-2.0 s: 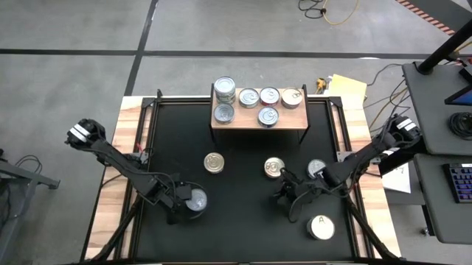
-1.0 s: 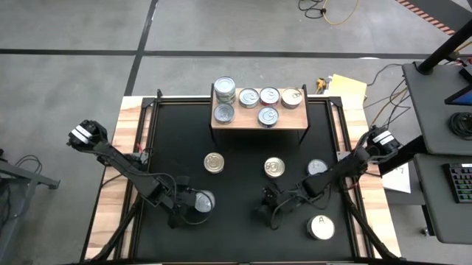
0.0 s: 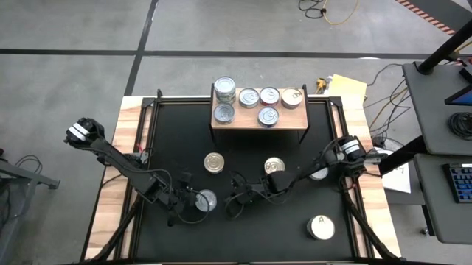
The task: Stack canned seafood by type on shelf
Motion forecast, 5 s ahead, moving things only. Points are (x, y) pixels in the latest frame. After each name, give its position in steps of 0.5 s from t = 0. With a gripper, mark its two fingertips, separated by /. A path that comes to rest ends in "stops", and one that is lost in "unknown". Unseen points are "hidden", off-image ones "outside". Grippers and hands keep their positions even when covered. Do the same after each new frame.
teal-labelled silver can: (206, 200) (207, 201) (208, 201) (209, 200) (212, 199) (214, 198) stops
left gripper: (200, 194)/(196, 206) (201, 195)/(198, 205) (202, 197)/(200, 204) (203, 198)/(201, 203) (203, 198)/(202, 202) (204, 198)/(203, 201) (207, 199)/(206, 201) (209, 200)/(209, 202) stops

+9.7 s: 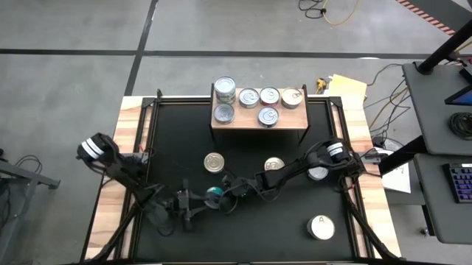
teal-labelled silver can: (215, 197) (219, 193) (223, 189) (226, 187) (225, 190) (225, 189) (225, 189) (222, 186) (212, 174) (211, 174) (214, 179)
left gripper: (209, 198)/(209, 207) (208, 192)/(208, 202) (207, 185)/(207, 197) (208, 181)/(208, 194) (215, 184)/(215, 197) (219, 184)/(219, 199) (222, 184)/(221, 198) (220, 182)/(220, 192) (206, 170)/(210, 179) (205, 171)/(208, 176) (210, 176)/(212, 179)
right gripper: (213, 201)/(218, 192) (217, 198)/(221, 188) (222, 195)/(224, 185) (225, 193)/(226, 183) (226, 196)/(226, 184) (226, 195)/(226, 184) (226, 195)/(226, 184) (229, 194)/(229, 181) (243, 182)/(243, 172) (244, 188)/(247, 179) (232, 193)/(238, 186)

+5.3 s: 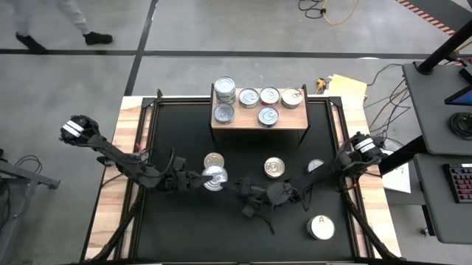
teal-labelled silver can: (215, 178) (215, 179) (216, 176) (237, 139) (264, 136) (277, 135) (282, 126) (281, 131) (268, 136) (287, 128) (294, 130)
left gripper: (211, 176)/(213, 178) (212, 177)/(214, 179) (209, 171)/(214, 180) (206, 160)/(206, 176) (198, 148)/(205, 166) (199, 150)/(205, 168) (201, 152)/(206, 172) (202, 153)/(206, 172) (203, 152)/(208, 171) (200, 146)/(209, 165) (200, 143)/(209, 161)
right gripper: (221, 184)/(228, 181) (216, 179)/(222, 180) (216, 175)/(219, 178) (237, 138)/(240, 144) (261, 140)/(267, 132) (274, 139)/(280, 131) (279, 130)/(285, 122) (277, 136)/(284, 127) (263, 140)/(273, 131) (281, 133)/(291, 123) (286, 134)/(298, 124)

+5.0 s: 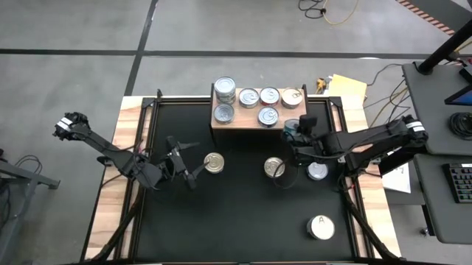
teal-labelled silver can: (294, 130) (291, 127) (291, 126) (292, 123) (292, 121) (293, 118) stops
left gripper: (200, 143)/(209, 161) (200, 143)/(209, 161) (200, 143)/(209, 161) (200, 143)/(209, 161) (200, 143)/(209, 161) (200, 143)/(209, 161) (200, 145)/(209, 164) (204, 155)/(210, 173) (211, 165)/(214, 183) (216, 167)/(220, 186) (218, 168)/(221, 186)
right gripper: (286, 134)/(298, 124) (284, 130)/(296, 121) (284, 130)/(296, 121) (284, 127)/(297, 118) (284, 124)/(298, 116) (284, 121)/(299, 113) (284, 119)/(301, 111) (280, 130)/(298, 123) (276, 158)/(289, 147) (280, 181)/(286, 166) (283, 183)/(287, 167)

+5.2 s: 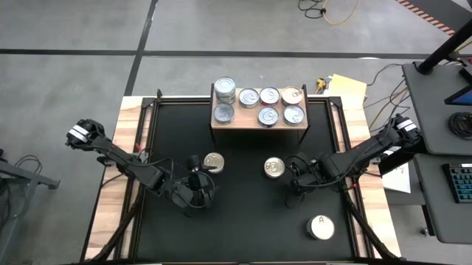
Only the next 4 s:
gold pull-tab can: (274, 168) (274, 168) (274, 168) (262, 172) (261, 178) (260, 183) stops
left gripper: (218, 168)/(221, 186) (219, 168)/(223, 185) (221, 173)/(224, 190) (221, 174)/(224, 193) (224, 176)/(226, 195) (228, 178)/(229, 196) (233, 181)/(237, 196) (238, 183)/(243, 197) (240, 182)/(245, 196)
right gripper: (284, 182)/(288, 165) (274, 179)/(280, 160) (268, 182)/(274, 161) (260, 188)/(266, 166) (261, 185)/(267, 171) (263, 183)/(269, 175) (271, 185)/(273, 178) (268, 187)/(269, 180) (267, 187)/(268, 181)

